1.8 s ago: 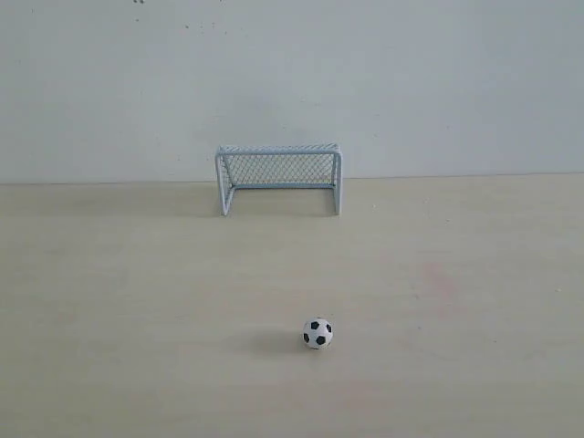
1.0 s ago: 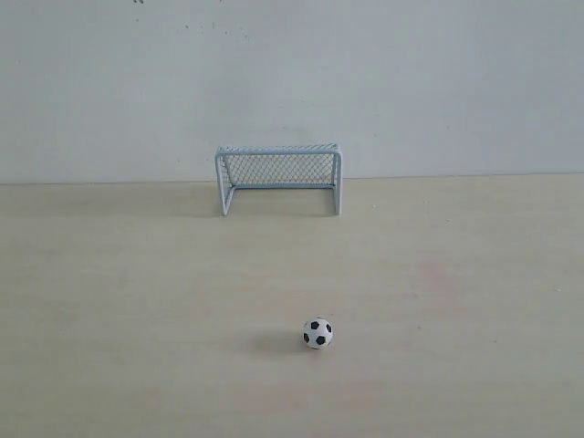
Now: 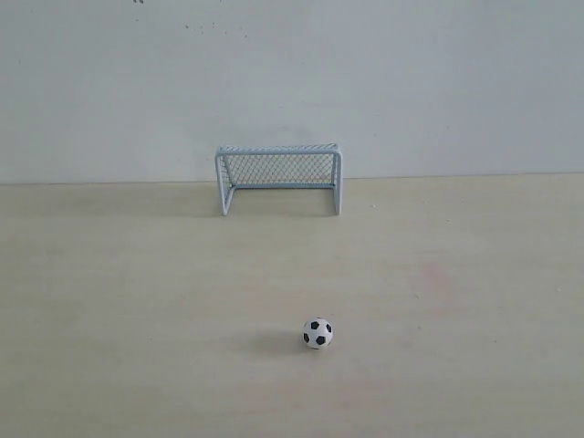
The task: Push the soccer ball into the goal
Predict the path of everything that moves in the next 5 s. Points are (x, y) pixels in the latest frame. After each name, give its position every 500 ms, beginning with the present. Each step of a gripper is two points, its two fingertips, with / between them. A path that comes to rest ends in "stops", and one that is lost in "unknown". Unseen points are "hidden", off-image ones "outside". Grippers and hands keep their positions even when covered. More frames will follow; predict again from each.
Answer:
black and white soccer ball: (318, 333) (318, 333) (318, 333) (318, 333) (318, 333) (318, 333) (318, 333) (318, 333) (318, 333) (318, 333) (317, 316)
robot's right gripper: outside outside (507, 163)/(508, 162) (331, 269)/(331, 268) (350, 346)/(350, 346) (329, 332)/(329, 332) (348, 330)/(348, 330) (327, 350)/(327, 349) (325, 346)/(325, 346) (327, 364)/(327, 364) (320, 366)/(320, 366)

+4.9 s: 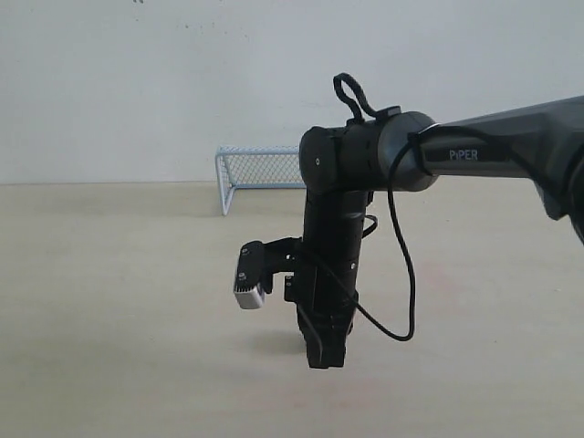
black and white soccer ball: (318, 333) (317, 246) (324, 212) (340, 241) (356, 273) (370, 315) (385, 367) hidden hidden hidden hidden
robot's right gripper: (318, 367)/(318, 367) (320, 318)/(320, 318) (452, 301)/(452, 301) outside outside outside outside outside outside outside outside

